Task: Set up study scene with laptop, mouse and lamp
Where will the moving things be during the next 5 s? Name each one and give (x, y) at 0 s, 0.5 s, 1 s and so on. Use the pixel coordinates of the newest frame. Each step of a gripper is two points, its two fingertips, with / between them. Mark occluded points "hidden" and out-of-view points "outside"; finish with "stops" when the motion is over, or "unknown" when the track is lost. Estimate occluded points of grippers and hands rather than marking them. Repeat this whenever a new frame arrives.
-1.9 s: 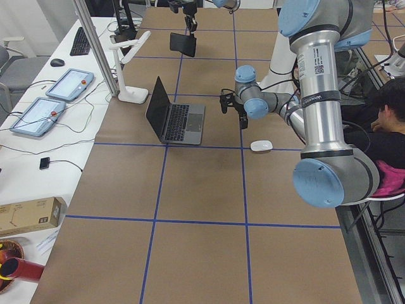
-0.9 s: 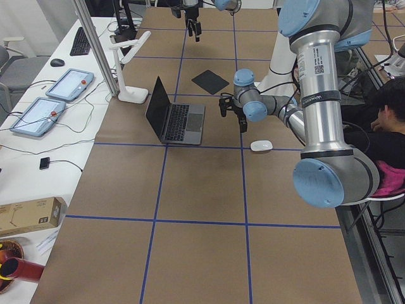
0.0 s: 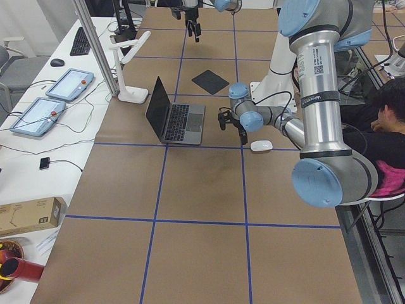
white computer mouse: (261, 146) (261, 146) (261, 146) (261, 146) (261, 146) (261, 146) (261, 146) (261, 146) (261, 144) (255, 137) (241, 122)
robot's left gripper: (243, 144)/(240, 131) (247, 147)/(243, 134) (254, 149)/(249, 136) (257, 152)/(253, 139) (260, 153)/(257, 140) (263, 152)/(259, 141) (263, 152)/(260, 141) (263, 151)/(260, 142) (262, 149)/(260, 140) (259, 143)/(257, 134) (244, 127)/(242, 117)

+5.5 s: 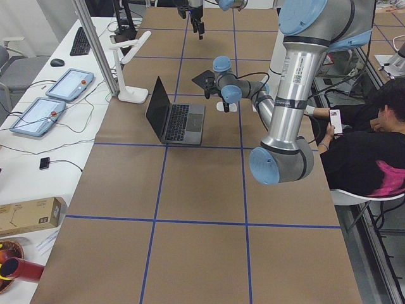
white computer mouse: (227, 107) (219, 97) (211, 87) (204, 80) (202, 77) (200, 78) (199, 80) (199, 80) hidden hidden hidden
robot's left gripper: (225, 110)/(224, 101) (216, 101)/(216, 92) (210, 92)/(209, 83) (204, 84)/(203, 76) (201, 80)/(201, 73) (202, 80)/(202, 73) (203, 80)/(203, 73) (205, 84)/(206, 73) (206, 95)/(208, 84) (197, 107)/(200, 95) (184, 137)/(190, 122)
robot's right gripper: (202, 39)/(196, 33) (201, 39)/(196, 32) (200, 36)/(196, 30) (199, 33)/(195, 27) (197, 31)/(193, 25) (197, 31)/(193, 25) (197, 31)/(193, 25) (196, 29)/(192, 23) (189, 24)/(186, 17) (184, 19)/(182, 12) (185, 19)/(185, 12)

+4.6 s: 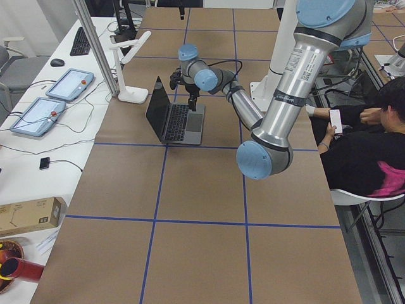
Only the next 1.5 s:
robot's left gripper: (195, 110)/(198, 97) (182, 142)/(188, 128) (169, 186)/(178, 168) (171, 219)/(180, 198)
robot's right gripper: (183, 19)/(182, 12) (186, 18)/(185, 11) (189, 7)/(189, 1) (199, 4)/outside

